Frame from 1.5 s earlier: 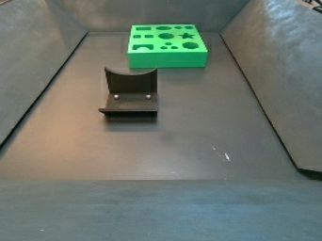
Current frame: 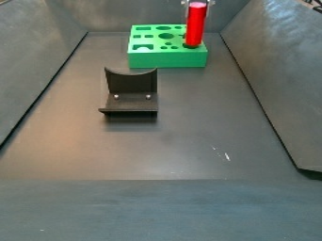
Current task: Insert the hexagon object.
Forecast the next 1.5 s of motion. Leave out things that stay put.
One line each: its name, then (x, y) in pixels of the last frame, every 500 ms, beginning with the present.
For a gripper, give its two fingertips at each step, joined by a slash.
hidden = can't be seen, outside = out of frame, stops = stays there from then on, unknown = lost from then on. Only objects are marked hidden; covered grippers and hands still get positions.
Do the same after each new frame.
robot gripper: (186, 18)/(207, 18) (182, 21)/(202, 21) (183, 22)/(203, 21) (184, 25)/(204, 25)

